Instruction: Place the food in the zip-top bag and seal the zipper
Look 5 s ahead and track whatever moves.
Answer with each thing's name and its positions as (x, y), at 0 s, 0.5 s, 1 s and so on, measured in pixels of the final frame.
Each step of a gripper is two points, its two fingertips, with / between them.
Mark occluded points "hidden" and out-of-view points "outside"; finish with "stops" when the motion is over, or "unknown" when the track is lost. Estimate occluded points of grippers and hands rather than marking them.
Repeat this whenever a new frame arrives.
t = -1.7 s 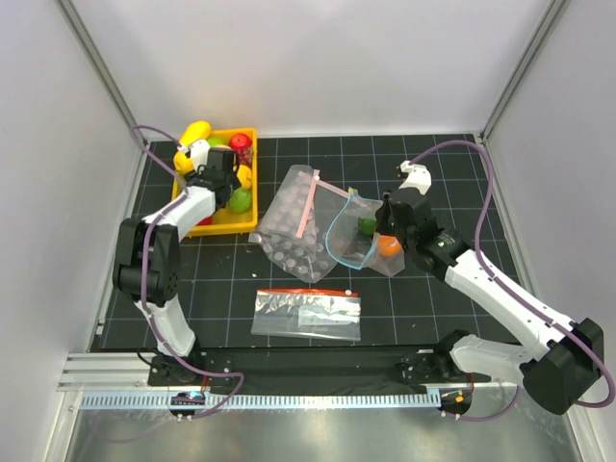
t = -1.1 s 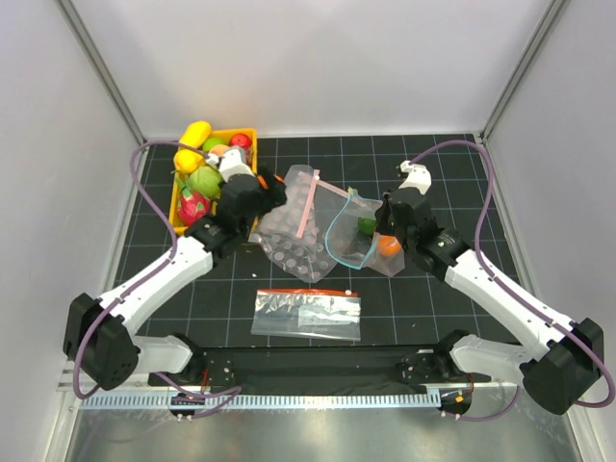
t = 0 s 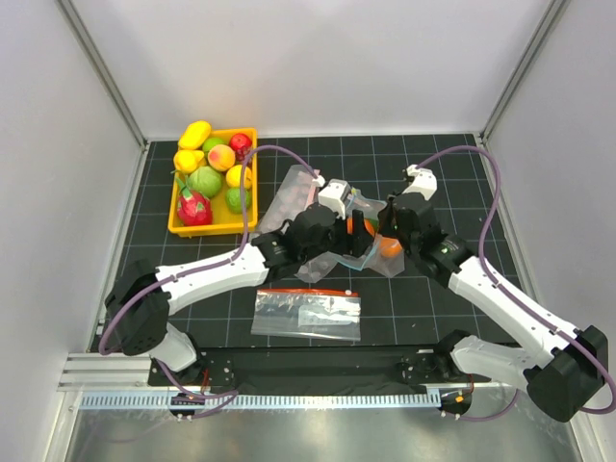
orange: (360, 230) (363, 244) (365, 244) (365, 245) (365, 245) (365, 245) (365, 245) (365, 245) (365, 245) (366, 245) hidden
bumpy green fruit: (238, 199) (238, 199) hidden hidden hidden (239, 201) (239, 205) (274, 191) (339, 217) (360, 234) (364, 234)
robot's left gripper: (348, 231)/(371, 237) (344, 232)/(375, 241) (314, 207)/(349, 215) (239, 197)/(273, 187) (224, 202)/(254, 191) (222, 202)/(249, 190) (227, 211)/(248, 202) (269, 201)/(293, 194) (331, 218)/(355, 227) (346, 229)/(370, 245) (351, 231)/(374, 248)

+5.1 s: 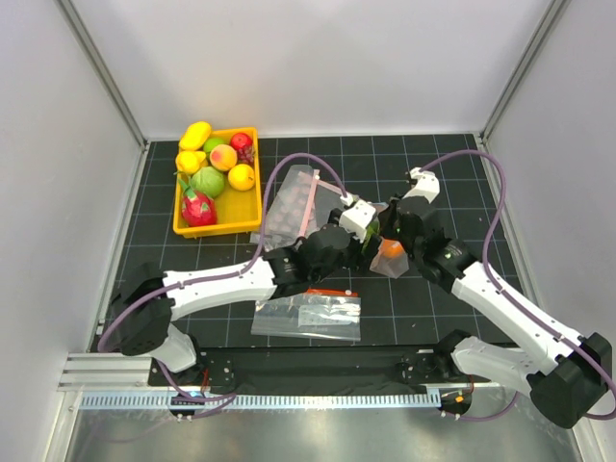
clear bag with blue zipper: (370, 239) (371, 240) (373, 241) (376, 241) (378, 241) (352, 243) (364, 239) stops
orange: hidden (369, 245) (371, 247) (373, 248) (375, 249) (338, 259) (359, 255) (368, 250) (362, 249) stops
bumpy green fruit: (367, 234) (359, 249) (357, 258) (359, 257) (365, 256) (357, 253) (362, 251) (357, 247) (351, 246) stops
robot's left gripper: (354, 233)/(377, 249) (350, 229)/(379, 248) (343, 220)/(374, 235) (331, 232)/(358, 237) (352, 244)/(352, 244) (344, 224)/(345, 224) (350, 234)/(350, 234) (332, 219)/(333, 219) (315, 215)/(344, 220) (284, 206)/(319, 207) (224, 206)/(256, 191)
robot's right gripper: (381, 215)/(381, 215) (384, 215)/(384, 215) (384, 215)/(384, 215) (389, 213)/(389, 213) (393, 212)/(393, 212) (382, 216)/(382, 216) (397, 212)/(397, 212) (390, 217)/(390, 217) stops

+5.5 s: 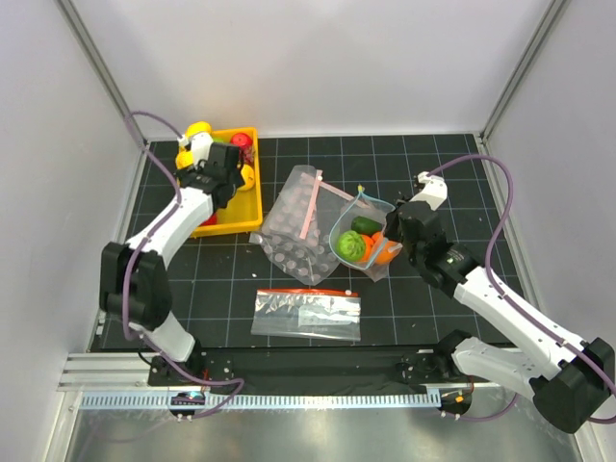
round yellow lemon: (241, 177) (242, 178) (243, 178) hidden (243, 181) (243, 183) (243, 183) (244, 182) (244, 182) (248, 185) (292, 190)
robot's left gripper: (197, 195)/(228, 180) (219, 177)/(249, 172) (231, 178)/(260, 175) (233, 182)/(261, 175) (233, 178)/(261, 171) (230, 169)/(258, 162) (229, 178)/(256, 172) (231, 187)/(254, 182) (231, 184)/(253, 178) (234, 190)/(255, 183) (284, 192)/(305, 185)

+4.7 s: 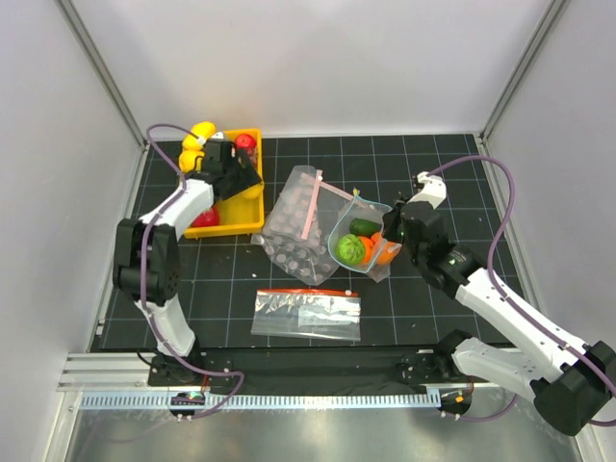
clear bag with blue zipper: (365, 237) (365, 237) (365, 237) (365, 238) (365, 238) (364, 239) (364, 239) (364, 239) (364, 239) (346, 241) (347, 241)
orange: (361, 250) (361, 250) (361, 250) (361, 250) hidden hidden hidden (359, 250) (359, 250) (345, 255) (346, 255)
bumpy green fruit: (350, 249) (351, 249) (351, 250) (351, 253) (351, 254) (348, 252) (347, 251) (348, 252) (348, 252) (336, 246) (336, 246)
round yellow lemon: (249, 186) (300, 202) (323, 231) (343, 241) (359, 246) (365, 228) (368, 227) (372, 228) (372, 229) (351, 232) (352, 232)
orange: (383, 249) (383, 249) (383, 249) (383, 249) (383, 249) (384, 250) (384, 250) (384, 250) (384, 250) (331, 262) (337, 262)
dark green avocado: (365, 228) (365, 228) (365, 228) (365, 228) (365, 228) hidden hidden (363, 228) (362, 228) (337, 228) (339, 227)
robot's left gripper: (241, 190)/(261, 179) (302, 212)/(325, 211) (306, 227)/(330, 234) (338, 238)/(360, 253) (352, 232)/(374, 247) (347, 217)/(376, 232) (331, 214)/(365, 228) (315, 229)/(350, 241) (330, 243)/(331, 243) (328, 233)/(328, 233) (326, 234)/(326, 234)

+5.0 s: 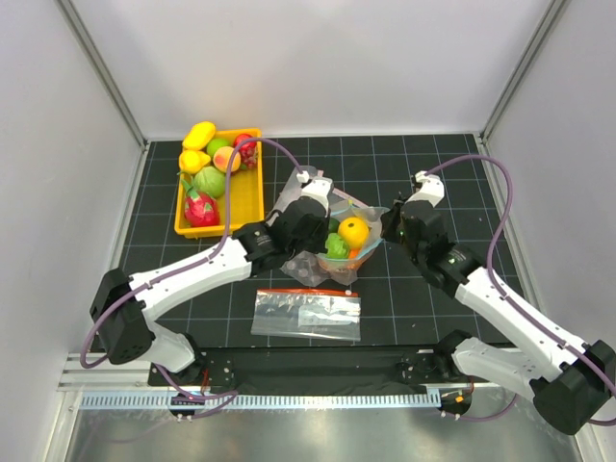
clear bag with blue zipper: (347, 241) (356, 237) (359, 237) (359, 237) (359, 237) (360, 237) (360, 237) (358, 238) (354, 240) (349, 243) (334, 249)
orange: (346, 255) (352, 253) (344, 257) (344, 257) (344, 257) (344, 257) (346, 257) (346, 257) (346, 258) hidden (318, 272)
bumpy green fruit: (336, 246) (339, 246) (342, 243) (342, 243) (342, 243) (343, 243) (342, 243) (340, 246) (339, 249) (337, 252) (331, 259)
round yellow lemon: (352, 232) (358, 230) (363, 230) (363, 230) (363, 230) (363, 230) (362, 230) (360, 231) (357, 232) hidden (340, 246)
orange: (337, 262) (363, 257) (365, 258) (365, 258) (365, 258) (366, 259) (366, 259) (365, 260) (364, 262) (359, 270) (340, 279)
robot's left gripper: (326, 234)/(326, 234) (312, 230)/(342, 239) (288, 216)/(324, 224) (255, 214)/(289, 209) (274, 217)/(306, 216) (303, 225)/(334, 234) (312, 229)/(344, 240) (328, 236)/(344, 243) (333, 238)/(333, 238) (341, 233)/(341, 233) (333, 235)/(333, 235)
robot's right gripper: (385, 217)/(385, 217) (388, 216)/(388, 216) (389, 216)/(389, 216) (389, 216)/(389, 216) (389, 216)/(389, 216) (388, 217)/(388, 217) (385, 217)/(385, 217) (380, 219)/(380, 219) (369, 220)/(369, 220) (339, 226)/(342, 226) (333, 221)/(360, 220)

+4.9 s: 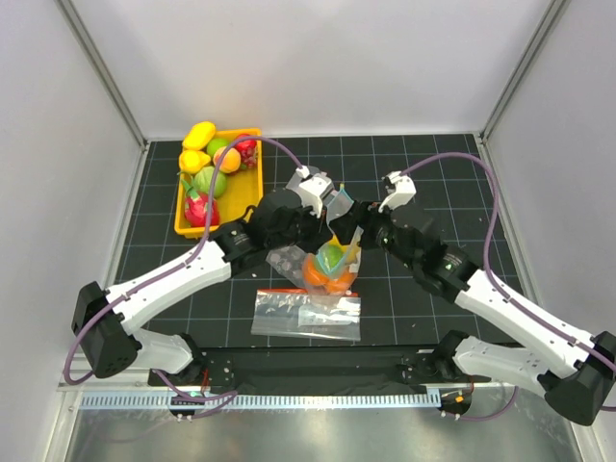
clear bag with blue zipper: (333, 248) (336, 251) (339, 255) (339, 257) (340, 258) (340, 258) (340, 258) (341, 260) (343, 260) (349, 260) (354, 260)
orange: (318, 271) (320, 273) (322, 274) (322, 275) (323, 276) (323, 276) (324, 277) (324, 280) (327, 283) (330, 284) hidden
bumpy green fruit: (330, 258) (333, 262) (337, 267) (337, 270) (337, 272) (337, 272) (337, 274) (338, 276) (341, 278) (344, 278) hidden
round yellow lemon: (339, 246) (345, 247) (348, 249) (349, 251) (349, 253) (350, 253) (351, 253) (352, 252) (355, 253) (358, 253) hidden
orange: (340, 279) (342, 279) (346, 280) (347, 281) (347, 281) (347, 281) (348, 281) (348, 283) (351, 283) (357, 284) (361, 283)
clear bag with red zipper: (307, 314) (307, 314) (307, 314) (308, 314) (309, 315) (309, 315) (309, 315) (310, 315) (312, 314) (316, 313) (321, 312)
robot's left gripper: (332, 235)/(332, 235) (338, 242)/(338, 242) (345, 248)/(345, 248) (345, 249)/(356, 261) (335, 234)/(361, 261) (333, 230)/(361, 254) (331, 225)/(364, 249) (330, 227)/(364, 251) (335, 227)/(369, 250) (347, 238)/(374, 257) (361, 250)/(362, 250)
robot's right gripper: (331, 223)/(357, 222) (339, 219)/(369, 224) (345, 212)/(375, 220) (353, 219)/(359, 221) (355, 221)/(355, 221) (356, 221)/(356, 221) (357, 221)/(357, 221) (357, 221)/(357, 221) (359, 221)/(359, 221) (362, 221)/(362, 221) (365, 215)/(378, 219)

